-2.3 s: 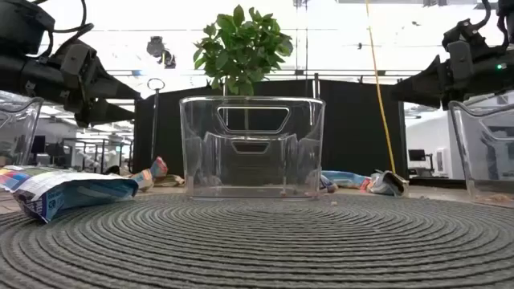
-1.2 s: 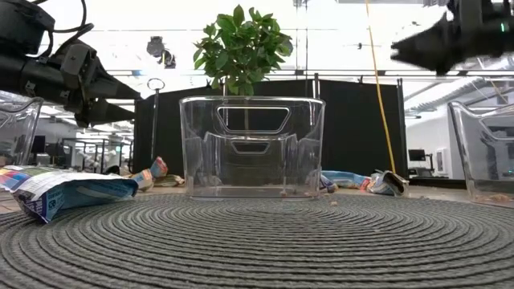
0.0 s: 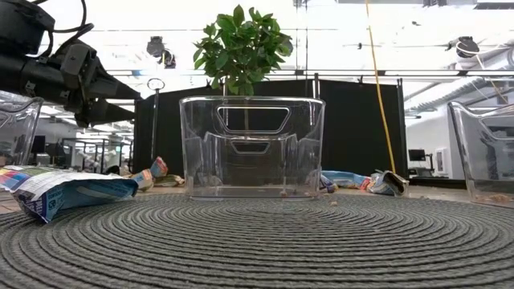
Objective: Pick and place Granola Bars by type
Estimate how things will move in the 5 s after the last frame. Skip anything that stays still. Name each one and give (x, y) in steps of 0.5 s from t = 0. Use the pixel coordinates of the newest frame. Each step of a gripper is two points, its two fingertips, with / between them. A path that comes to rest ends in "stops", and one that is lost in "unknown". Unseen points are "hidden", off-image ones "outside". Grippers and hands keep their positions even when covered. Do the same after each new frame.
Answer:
robot's right gripper: outside outside (336, 40)/(346, 41) (327, 80)/(339, 79) (326, 95)/(340, 94) (344, 122)/(359, 120) (335, 134)/(348, 132) (325, 163)/(336, 160) (320, 168)/(331, 164) (327, 173)/(337, 170) (339, 180)/(345, 176)

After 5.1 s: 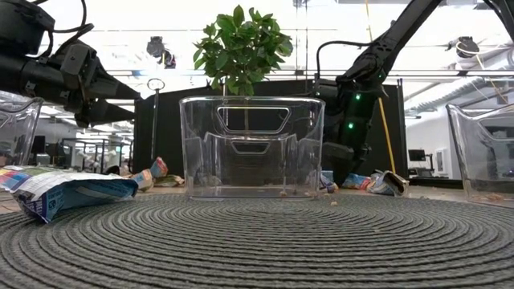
blue and red granola bar: (345, 180) (350, 143) (355, 105) (380, 73) (410, 41) (441, 10) (464, 50) (485, 108) (495, 156) (492, 172) (494, 180)
clear plastic bin: (486, 153) (486, 153) (486, 153) (486, 153) (486, 153) (486, 153) (486, 153) (486, 153) (484, 153) (479, 151) (479, 135)
robot's right gripper: (340, 180)/(345, 177) (349, 172)/(349, 172) (351, 112)/(351, 112) (374, 41)/(374, 41) outside outside outside outside outside outside outside

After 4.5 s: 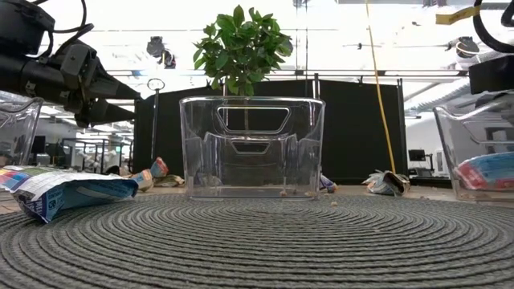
blue and red granola bar: (492, 172) (494, 180) (500, 182) (506, 185) stops
clear plastic bin: (479, 151) (479, 135) (482, 145) (485, 156) stops
robot's right gripper: outside outside outside outside outside/(511, 43) outside/(511, 17) outside/(503, 21) outside/(496, 16) (478, 16)/(438, 26) (357, 52)/(357, 56) (333, 84)/(348, 86)

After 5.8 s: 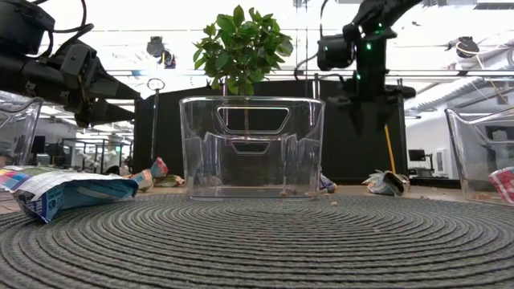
clear-wrapped nut bar: (385, 181) (385, 181) (385, 181) (385, 181) (385, 181) (385, 182) (380, 158) (357, 87) (325, 28) (293, 23) (266, 58)
robot's right gripper: (359, 126)/(376, 122) (362, 154)/(380, 151) (360, 160)/(384, 157) (361, 168)/(384, 166) (365, 177)/(382, 175) (372, 176)/(376, 176) (364, 158)/(365, 158) (336, 82)/(336, 82) (300, 16)/(300, 16) (264, 10)/(264, 10) (232, 52)/(232, 52)

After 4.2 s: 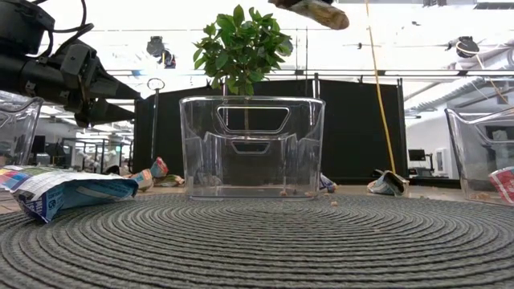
clear-wrapped nut bar: (312, 10) (281, 32) (257, 75) (238, 115) (244, 140) (244, 152) (246, 164) (256, 179) stops
robot's right gripper: (285, 1)/(285, 1) (254, 26)/(254, 26) (222, 68)/(222, 68) (210, 110)/(210, 110) (220, 138)/(220, 138) (226, 150)/(226, 150) (225, 150)/(226, 148) (226, 114)/(230, 109) (246, 54)/(247, 51) (304, 27)/(295, 25) (348, 29)/(331, 21)

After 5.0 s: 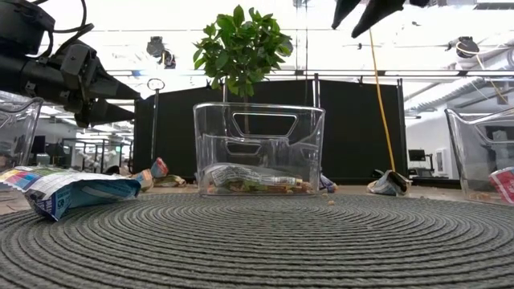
light blue and orange granola bar: (389, 184) (389, 184) (389, 184) (389, 184) (389, 184) (389, 184) (390, 184) (393, 184) (399, 180) (399, 175) (377, 152)
robot's right gripper: (348, 29)/(331, 21) (355, 51)/(340, 43) (362, 83)/(366, 79) (369, 115)/(390, 115) (364, 142)/(390, 148) (361, 155)/(388, 163) (362, 172)/(390, 179) (365, 178)/(391, 184) (380, 182)/(384, 183) (379, 179)/(379, 179) (353, 149)/(353, 149)

